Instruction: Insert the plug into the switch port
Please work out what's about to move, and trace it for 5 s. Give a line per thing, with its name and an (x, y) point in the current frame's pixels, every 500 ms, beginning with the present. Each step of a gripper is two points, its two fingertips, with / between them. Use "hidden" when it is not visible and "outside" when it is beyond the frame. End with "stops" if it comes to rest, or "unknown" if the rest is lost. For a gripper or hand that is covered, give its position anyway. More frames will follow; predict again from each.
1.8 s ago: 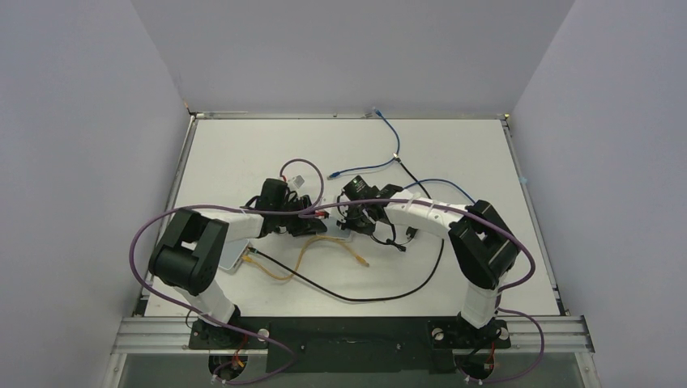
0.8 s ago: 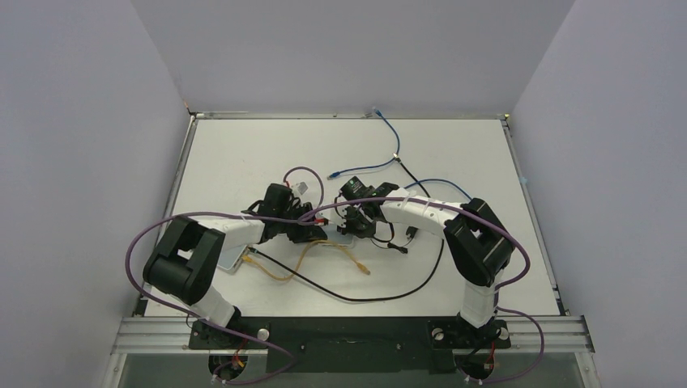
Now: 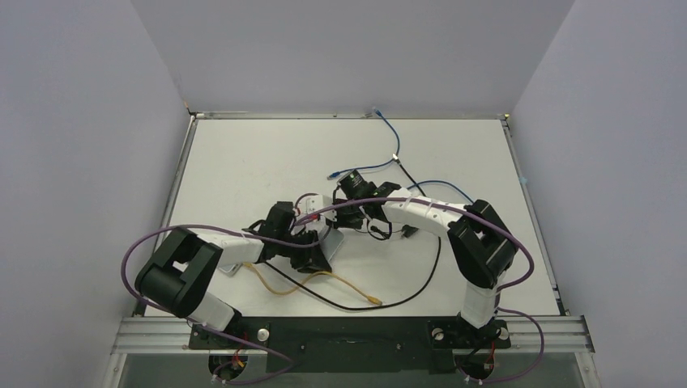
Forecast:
small grey network switch: (330, 244) (317, 251) (321, 253) (326, 229) (330, 222) stops
black power adapter with thin cord: (401, 230) (386, 241) (384, 242) (384, 240) (384, 239) (384, 239) (384, 239) (384, 239) (380, 229) (371, 205) (354, 190)
robot's left gripper: (327, 269)/(331, 268) (328, 249)/(332, 247) (317, 244)/(323, 243) (314, 244)/(320, 242) (310, 241)/(320, 239) (306, 238)/(320, 235) (307, 238)/(320, 235) (307, 237)/(320, 234) (306, 237)/(319, 234) stops
robot's right gripper: (339, 227)/(339, 225) (336, 250)/(336, 248) (346, 254)/(347, 252) (351, 229)/(354, 221) (362, 211)/(385, 192) (390, 197)/(424, 199) (382, 212)/(409, 219) (383, 223)/(402, 228) (384, 221)/(392, 223) (368, 177)/(376, 178) (343, 181)/(350, 180)

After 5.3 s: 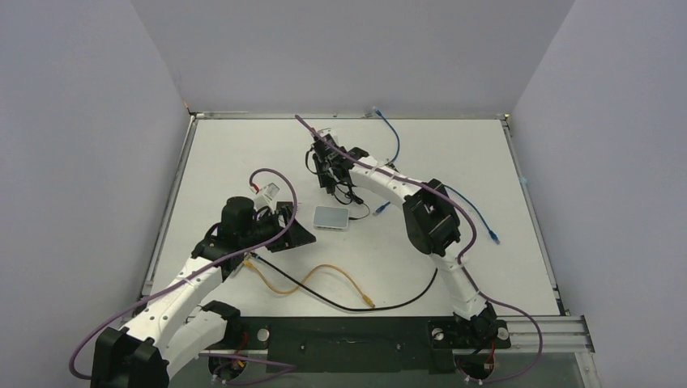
small grey network switch: (331, 218) (329, 218) (328, 219) (328, 219) (329, 219) (331, 219) (333, 223) (344, 230) (355, 233) stops
robot's left gripper: (301, 240)/(314, 237) (300, 241)/(313, 238) (299, 240)/(312, 237) (293, 239)/(307, 236) (274, 228)/(290, 226) (272, 232)/(288, 229) (273, 231)/(289, 228) (281, 232)/(295, 229) (285, 232)/(300, 229) (287, 233)/(302, 229) (290, 236)/(305, 232)
robot's right gripper: (324, 183)/(331, 181) (309, 190)/(319, 186) (307, 189)/(329, 180) (307, 192)/(323, 185) (300, 205)/(311, 201) (301, 210)/(311, 205) (314, 224)/(323, 218) (332, 235)/(342, 229) (362, 198)/(379, 192) (394, 183)/(416, 182) (399, 197)/(417, 200)

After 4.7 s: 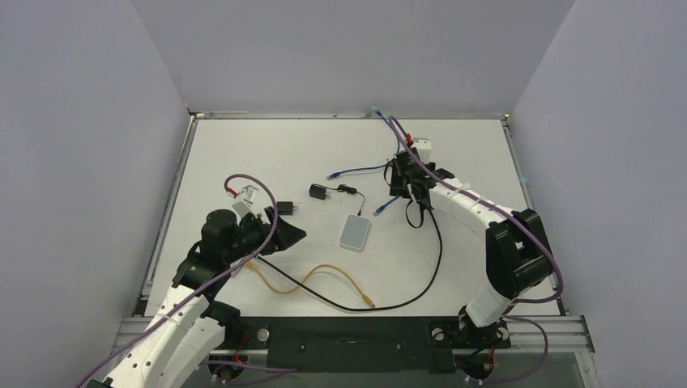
blue ethernet cable: (442, 194) (438, 192) (435, 190) (431, 187) (427, 180) (432, 185) (434, 185) (434, 184) (431, 184) (429, 184) (423, 180)
robot's left gripper: (289, 235)/(304, 231) (291, 236)/(306, 232) (291, 236)/(306, 233) (291, 236)/(306, 233) (291, 236)/(306, 233) (297, 238)/(310, 235) (307, 243)/(319, 241) (306, 244)/(319, 242) (305, 244)/(318, 243) (305, 247)/(318, 246) (309, 249)/(322, 249)
robot's right gripper: (399, 190)/(419, 191) (391, 198)/(407, 202) (378, 197)/(392, 202) (381, 198)/(385, 200) (384, 199)/(386, 200) (395, 204)/(397, 205) (387, 203)/(398, 207) (388, 211)/(399, 215) (389, 209)/(395, 211) (390, 208)/(392, 208) (383, 207)/(386, 208)

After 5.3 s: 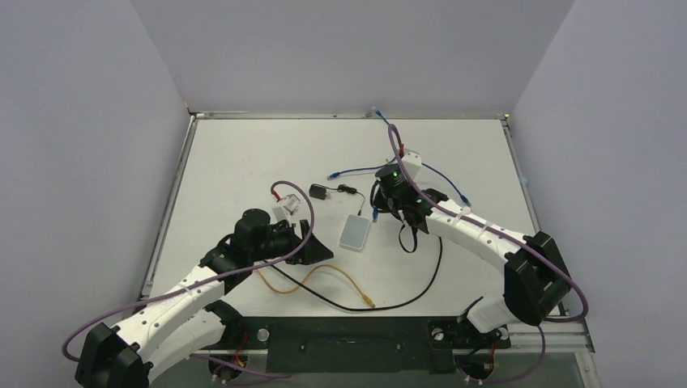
blue ethernet cable: (415, 176) (410, 179) (407, 180) (406, 181) (406, 181) (405, 180) (409, 187) (403, 195) (398, 217) (395, 228) (393, 230)
robot's left gripper: (318, 251)/(332, 253) (340, 241)/(358, 247) (346, 235)/(365, 240) (354, 230)/(372, 234) (362, 232)/(371, 234) (366, 233)/(368, 234) (363, 238)/(365, 238) (352, 250)/(354, 250) (344, 265)/(345, 264) (337, 275)/(337, 274) (334, 274)/(334, 273)
robot's right gripper: (377, 196)/(380, 197) (371, 203)/(373, 203) (369, 206)/(371, 207) (367, 206)/(369, 207) (365, 207)/(367, 207) (365, 206)/(368, 207) (370, 209)/(379, 210) (377, 212)/(390, 206) (356, 261)/(360, 241) (358, 271)/(357, 260) (355, 265)/(355, 256)

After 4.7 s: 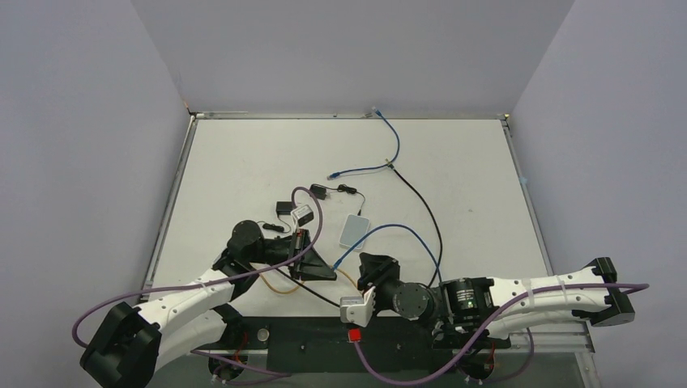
blue ethernet cable: (395, 230) (392, 229) (389, 228) (388, 227) (386, 228) (386, 229) (386, 230) (386, 231) (387, 235) (397, 252) (399, 274)
robot's left gripper: (336, 275)/(335, 274) (333, 273)/(332, 272) (331, 271)/(331, 270) (329, 273)/(328, 272) (328, 274)/(328, 273) (329, 275)/(328, 273) (329, 274)/(329, 273) (329, 275)/(328, 273) (329, 277)/(327, 272) (328, 260)/(329, 258) (314, 256)/(320, 260)
robot's right gripper: (359, 265)/(359, 255) (349, 264)/(349, 255) (335, 266)/(335, 258) (329, 265)/(328, 260) (327, 260)/(327, 258) (351, 257)/(352, 252) (342, 269)/(343, 255) (335, 253)/(336, 244) (334, 251)/(335, 248) (349, 257)/(350, 254) (343, 262)/(343, 258)

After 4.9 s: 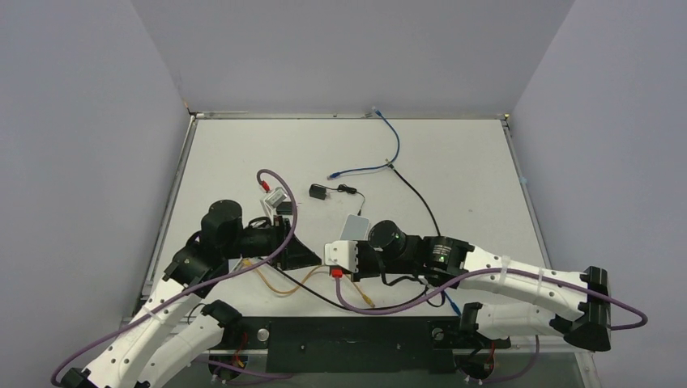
robot's right gripper: (344, 261)/(344, 257) (332, 265)/(332, 262) (332, 265)/(332, 262) (329, 267)/(329, 263) (329, 266)/(329, 262) (337, 261)/(338, 251) (351, 246)/(368, 210) (342, 273)/(348, 244) (334, 272)/(336, 256) (330, 268)/(331, 261) (332, 263)/(333, 258)

